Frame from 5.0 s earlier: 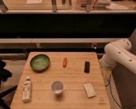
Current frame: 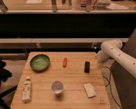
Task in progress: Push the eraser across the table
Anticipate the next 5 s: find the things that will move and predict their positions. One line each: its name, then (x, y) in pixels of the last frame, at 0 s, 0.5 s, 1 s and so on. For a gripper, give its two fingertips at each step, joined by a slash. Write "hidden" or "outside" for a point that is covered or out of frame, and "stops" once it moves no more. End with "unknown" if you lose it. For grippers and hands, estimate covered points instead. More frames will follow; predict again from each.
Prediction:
black rectangular eraser: (87, 67) (87, 67) (87, 67) (87, 67) (87, 67) (87, 67) (87, 67) (87, 67) (87, 67) (85, 67) (82, 67)
robot's right gripper: (97, 68)/(95, 61) (95, 65)/(95, 64) (90, 66)/(89, 65) (88, 66)/(88, 65) (86, 66)/(86, 65) (86, 66)/(85, 65) (88, 67)/(87, 66) (92, 68)/(91, 68) (92, 69)/(92, 69) (86, 69)/(86, 68) (86, 69)/(86, 68)

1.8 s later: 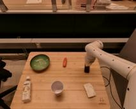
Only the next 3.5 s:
black rectangular eraser: (87, 67) (87, 67) (87, 67) (87, 67) (87, 67) (86, 67) (83, 67) (79, 67)
robot's right gripper: (87, 66)/(86, 65) (86, 66)/(86, 65) (86, 66)/(85, 65) (90, 68)/(90, 67) (93, 69)/(93, 69) (87, 69)/(87, 68) (87, 69)/(87, 69) (83, 69)/(83, 68)

